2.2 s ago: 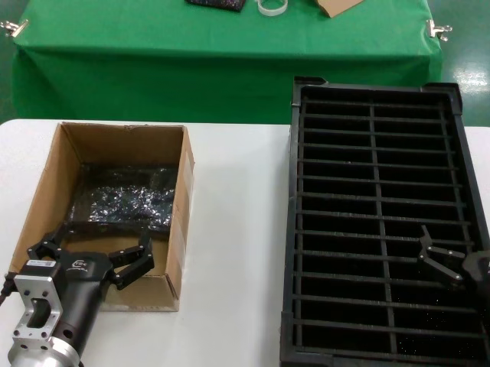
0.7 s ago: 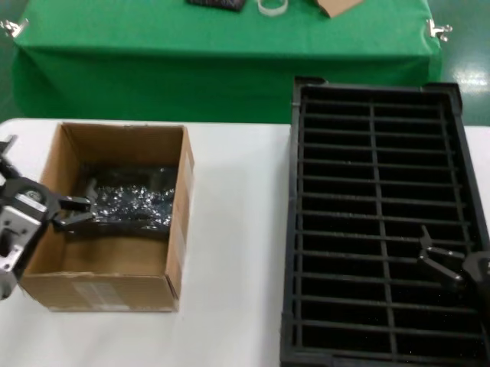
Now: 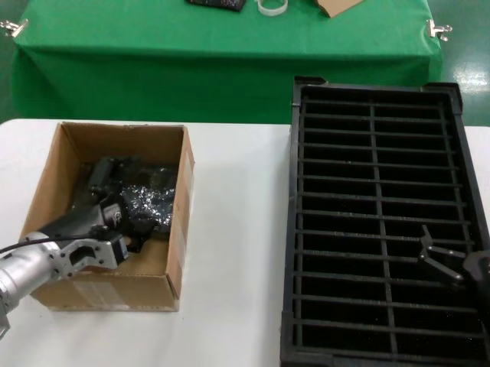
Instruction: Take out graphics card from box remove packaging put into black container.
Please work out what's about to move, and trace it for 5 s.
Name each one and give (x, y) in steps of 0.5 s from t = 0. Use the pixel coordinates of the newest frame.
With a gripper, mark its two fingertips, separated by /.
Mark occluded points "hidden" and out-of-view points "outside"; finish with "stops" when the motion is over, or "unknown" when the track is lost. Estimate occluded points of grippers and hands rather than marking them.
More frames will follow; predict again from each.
open cardboard box: (106, 216) (106, 216) (106, 216) (106, 217) (106, 218) (106, 219) (100, 221) stops
translucent antistatic bag: (122, 198) (122, 198) (122, 198) (123, 199) (123, 199) (124, 200) (116, 199) (114, 195) (108, 169) (102, 125) (103, 66)
graphics card: (124, 201) (124, 201) (124, 201) (124, 202) (125, 202) (125, 203) (117, 203) (112, 203) (102, 175) (91, 131) (91, 75)
robot's left gripper: (136, 161)/(153, 224) (154, 177)/(152, 236) (136, 177)/(129, 235) (111, 160)/(106, 216) (105, 159)/(106, 213) (107, 186)/(109, 230) (114, 200)/(116, 222) (113, 194)/(114, 201) (108, 160)/(110, 163) (83, 112)/(85, 115) (55, 43)/(59, 47)

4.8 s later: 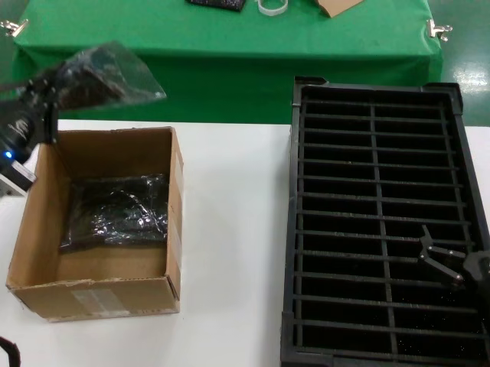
translucent antistatic bag: (93, 79) (121, 40) (174, 83) (200, 99) (218, 113) (223, 123) (227, 132) (226, 136) (224, 144) (224, 143) (228, 141)
graphics card: (83, 88) (107, 48) (158, 83) (191, 101) (213, 116) (218, 125) (222, 133) (220, 137) (217, 145) stops
robot's left gripper: (59, 66)/(63, 70) (80, 22)/(85, 26) (141, 54)/(144, 58) (181, 76)/(184, 79) (208, 90)/(210, 94) (216, 99)/(217, 102) (217, 117)/(217, 120) (212, 112)/(213, 115) (211, 131)/(213, 135) (210, 126)/(212, 130) (215, 127)/(217, 130)
robot's right gripper: (417, 231)/outside (400, 221)/(481, 210) (295, 174)/(358, 144) (256, 169)/(308, 139) (253, 188)/(292, 163) (284, 195)/(302, 183) (293, 175)/(299, 171) (270, 148)/(273, 145) (247, 149)/(250, 147) (250, 154)/(254, 151) (250, 160)/(262, 150)

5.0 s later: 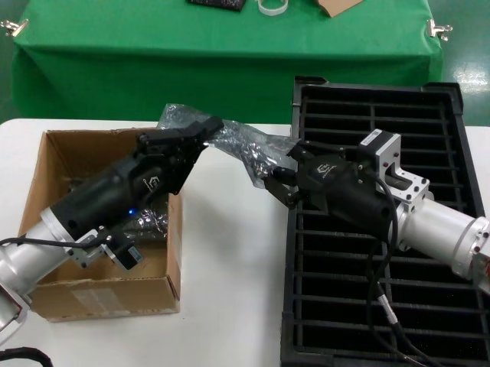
translucent antistatic bag: (228, 141) (230, 149) (228, 152) (222, 157) (223, 156) (225, 158) (226, 164) (225, 169) (219, 173) (219, 176) (217, 171)
graphics card: (220, 143) (221, 148) (219, 155) (213, 161) (214, 160) (216, 159) (216, 164) (215, 171) (214, 177) stops
robot's left gripper: (215, 127)/(217, 130) (218, 136)/(220, 140) (220, 133)/(221, 137) (211, 141)/(212, 144) (212, 138)/(213, 141) (215, 143)/(216, 146) (219, 148)/(220, 152) (213, 154)/(214, 157) (216, 158)/(217, 162) (213, 159)/(215, 163) (208, 161)/(209, 165)
robot's right gripper: (250, 160)/(262, 150) (249, 161)/(260, 151) (243, 166)/(248, 161) (252, 167)/(254, 164) (249, 173)/(251, 171) (252, 175)/(254, 173) (249, 181)/(259, 172) (243, 186)/(260, 170) (235, 187)/(243, 179) (242, 186)/(248, 181) (244, 177)/(248, 173)

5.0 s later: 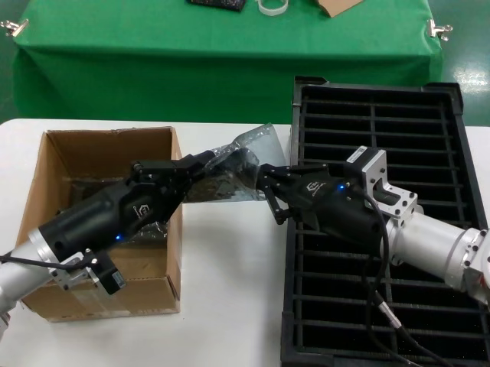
translucent antistatic bag: (217, 171) (215, 171) (210, 175) (207, 172) (204, 160) (204, 159) (205, 163) (206, 166) (208, 170) (210, 175) (212, 177)
graphics card: (214, 178) (212, 177) (212, 177) (209, 174) (207, 162) (207, 162) (208, 165) (209, 168) (211, 172) (213, 176) (216, 180)
robot's left gripper: (208, 161)/(209, 165) (208, 160)/(209, 163) (206, 159)/(207, 163) (205, 154)/(206, 157) (200, 142)/(201, 146) (199, 140)/(200, 144) (201, 139)/(203, 143) (199, 144)/(201, 148) (202, 146)/(204, 150) (205, 154)/(207, 158) (209, 160)/(211, 164)
robot's right gripper: (244, 177)/(248, 173) (246, 177)/(249, 175) (261, 171)/(264, 168) (277, 166)/(280, 164) (278, 170)/(281, 168) (269, 173)/(271, 171) (257, 176)/(259, 174) (256, 176)/(258, 173) (250, 191)/(256, 184) (248, 198)/(264, 181) (249, 195)/(261, 183)

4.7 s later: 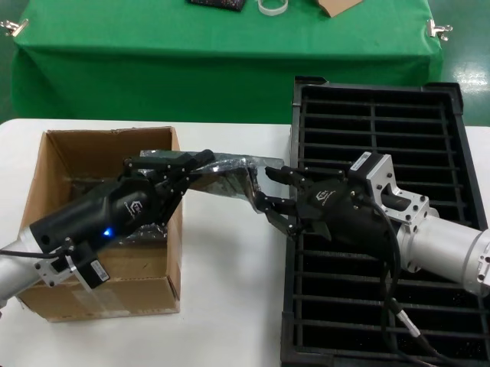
translucent antistatic bag: (211, 177) (213, 177) (212, 178) (211, 179) (211, 181) (212, 183) (216, 184) (212, 174) (201, 157) (190, 140) (122, 56)
graphics card: (214, 178) (218, 181) (217, 181) (216, 180) (216, 182) (217, 183) (219, 186) (233, 181) (254, 168) (274, 155) (304, 128)
robot's left gripper: (206, 159)/(208, 163) (212, 159)/(214, 163) (211, 160)/(213, 164) (205, 158)/(207, 162) (204, 164)/(206, 168) (204, 167)/(206, 172) (208, 170)/(210, 174) (207, 168)/(209, 172) (203, 157)/(204, 161) (182, 132)/(184, 135) (98, 54)/(102, 57)
robot's right gripper: (249, 198)/(265, 180) (250, 193)/(256, 187) (249, 194)/(253, 190) (245, 196)/(254, 186) (238, 200)/(258, 179) (234, 203)/(260, 176) (236, 196)/(248, 183) (241, 194)/(248, 187) (256, 188)/(263, 181) (295, 172)/(303, 164) (324, 144)/(332, 136)

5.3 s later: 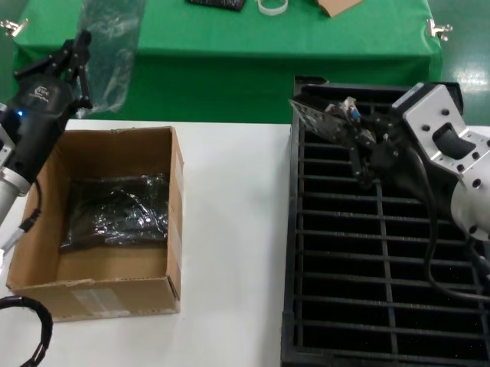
translucent antistatic bag: (109, 50) (224, 102) (236, 169) (235, 204) (216, 200) (213, 209) (214, 225) (232, 243) stops
graphics card: (331, 122) (337, 119) (338, 119) (337, 121) (340, 125) (340, 128) (337, 137) (337, 153) (347, 198) (354, 200) (356, 199)
robot's left gripper: (84, 36)/(89, 38) (186, 94)/(189, 96) (207, 155)/(209, 155) (202, 190)/(203, 188) (185, 186)/(187, 183) (188, 187)/(191, 183) (187, 194)/(199, 179) (155, 163)/(171, 133) (84, 119)/(99, 76) (45, 102)/(60, 56) (27, 95)/(41, 48)
robot's right gripper: (345, 136)/(354, 128) (351, 132)/(360, 124) (351, 133)/(360, 126) (350, 137)/(360, 129) (354, 139)/(363, 132) (355, 141)/(365, 134) (351, 145)/(361, 137) (349, 161)/(358, 153) (362, 200)/(369, 191) (367, 203)/(371, 194) (365, 195)/(368, 186)

